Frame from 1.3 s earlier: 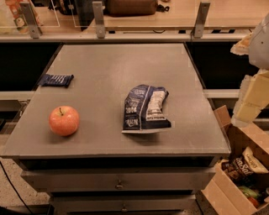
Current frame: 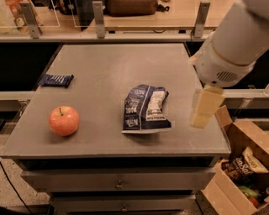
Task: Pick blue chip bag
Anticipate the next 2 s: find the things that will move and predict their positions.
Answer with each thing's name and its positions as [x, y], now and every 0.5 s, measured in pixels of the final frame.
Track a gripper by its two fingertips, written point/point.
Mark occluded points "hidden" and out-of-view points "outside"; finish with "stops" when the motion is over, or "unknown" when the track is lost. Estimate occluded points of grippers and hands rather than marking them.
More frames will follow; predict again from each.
blue chip bag: [145, 109] [145, 109] [145, 109] [139, 107] [139, 108]
robot gripper: [197, 127]/[190, 61] [170, 137]/[163, 73] [149, 137]/[142, 86] [140, 127]/[135, 98] [136, 118]/[135, 107]

